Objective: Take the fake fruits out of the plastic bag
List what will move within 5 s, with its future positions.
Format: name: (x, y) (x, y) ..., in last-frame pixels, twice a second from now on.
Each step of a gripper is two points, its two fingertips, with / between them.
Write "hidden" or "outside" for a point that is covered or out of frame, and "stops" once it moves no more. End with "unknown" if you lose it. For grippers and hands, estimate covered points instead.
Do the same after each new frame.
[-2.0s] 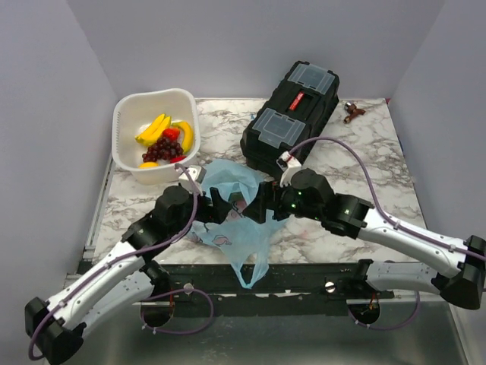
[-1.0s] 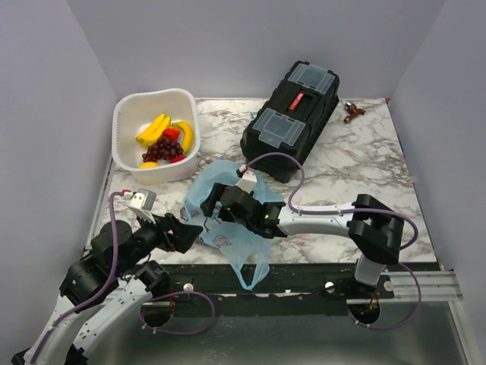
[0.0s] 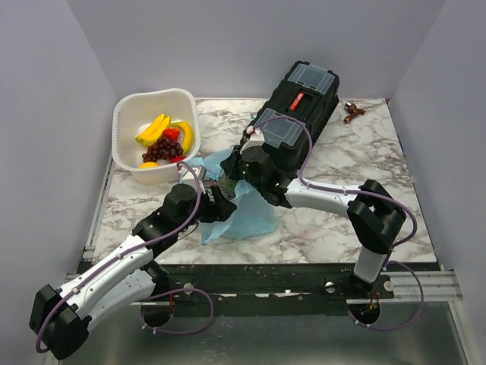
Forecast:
light blue plastic bag: (234, 199) (234, 201) (233, 204) (233, 206) (235, 209) (236, 210) (236, 209) (235, 210) (234, 211) (233, 211) (232, 215)
green netted melon: (229, 188) (235, 192) (237, 194) (238, 196) (238, 197) (238, 198) hidden hidden hidden (237, 202) (234, 208)
robot's left gripper: (220, 205)/(235, 205) (234, 208)/(248, 210) (237, 215)/(249, 218) (226, 210)/(241, 215) (231, 213)/(240, 214) (226, 201)/(232, 201) (214, 201)/(220, 201) (211, 203)/(218, 202) (217, 201)/(217, 201) (219, 199)/(219, 199) (225, 196)/(225, 196)
robot's right gripper: (222, 163)/(224, 163) (221, 178)/(243, 173) (242, 192)/(269, 189) (266, 213)/(266, 213) (258, 208)/(258, 208) (261, 207)/(261, 207) (263, 209)/(263, 209) (263, 210)/(263, 210) (264, 212)/(264, 212) (265, 213)/(265, 213) (258, 221)/(258, 221)

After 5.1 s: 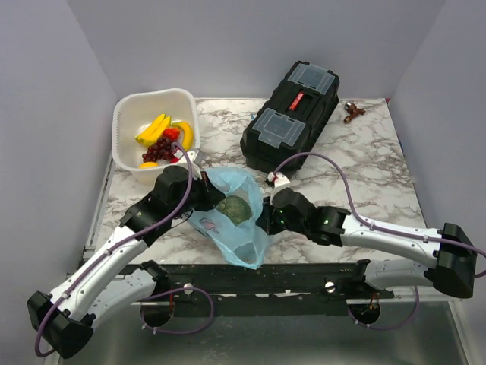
light blue plastic bag: (232, 215) (223, 221) (215, 228) (212, 235) (211, 237) (210, 239) (216, 225) (216, 203) (210, 199) (222, 203) (234, 214)
green netted melon: (234, 209) (226, 215) (217, 220) (209, 222) (208, 226) hidden hidden (202, 197) (199, 198) (216, 205) (228, 216)
robot's left gripper: (225, 195)/(225, 195) (228, 201)/(233, 201) (210, 218)/(225, 220) (182, 218)/(199, 217) (172, 224)/(190, 219) (197, 229)/(209, 224) (190, 198)/(195, 196) (176, 185)/(176, 185) (161, 185)/(161, 185) (185, 192)/(185, 192) (226, 201)/(226, 201)
robot's right gripper: (257, 222)/(257, 222) (254, 227)/(255, 227) (241, 236)/(262, 227) (205, 219)/(232, 206) (226, 218)/(254, 203) (205, 241)/(215, 229) (206, 235)/(215, 226) (205, 197)/(226, 182) (188, 185)/(205, 171) (193, 186)/(207, 174) (215, 218)/(234, 210)

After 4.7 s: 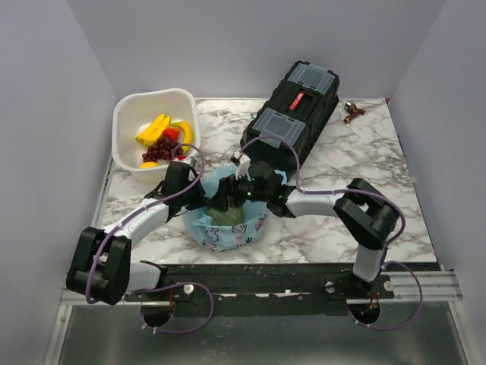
light blue plastic bag: (230, 210) (237, 216) (241, 216) (245, 216) (249, 219) (247, 219) (244, 220) (242, 219) (242, 217) (244, 217) (246, 218)
green netted melon: (226, 213) (229, 219) (232, 218) (235, 218) (238, 218) (235, 220) (232, 221) (229, 219) (228, 211) (231, 209) (230, 205)
robot's left gripper: (211, 200)/(211, 200) (224, 193)/(229, 192) (206, 182)/(226, 183) (222, 231)/(233, 233) (236, 240)/(245, 241) (224, 252)/(236, 252) (226, 257)/(232, 256) (231, 259)/(233, 259) (235, 259)/(237, 259) (231, 255)/(233, 255) (227, 239)/(233, 239)
robot's right gripper: (207, 206)/(222, 197) (222, 205)/(244, 196) (238, 215)/(260, 203) (243, 248)/(257, 240) (242, 267)/(244, 266) (241, 260)/(251, 256) (227, 242)/(247, 239) (232, 244)/(242, 243) (233, 232)/(236, 231) (239, 227)/(239, 227) (229, 222)/(229, 222)

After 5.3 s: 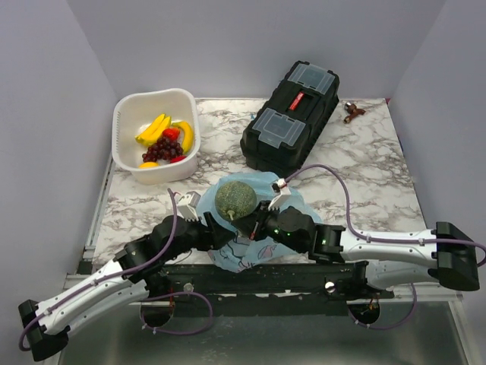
green netted melon: (235, 201) (246, 204) (250, 200) (251, 201) (247, 211) (226, 197) (196, 168) (165, 139) (151, 134) hidden hidden
robot's left gripper: (222, 233)/(234, 234) (232, 228)/(244, 235) (237, 218)/(248, 224) (250, 222)/(250, 222) (242, 221)/(242, 221) (231, 211)/(231, 211) (198, 177)/(198, 177) (171, 130)/(171, 130) (161, 129)/(162, 127) (159, 126)/(170, 111) (148, 123)/(169, 120)
robot's right gripper: (233, 221)/(233, 221) (242, 216)/(242, 216) (242, 206)/(242, 206) (243, 206)/(243, 206) (258, 209)/(264, 225) (275, 228)/(287, 234) (271, 229)/(286, 233) (281, 229)/(293, 233) (296, 224)/(309, 228) (298, 223)/(313, 227) (313, 191)/(332, 194)

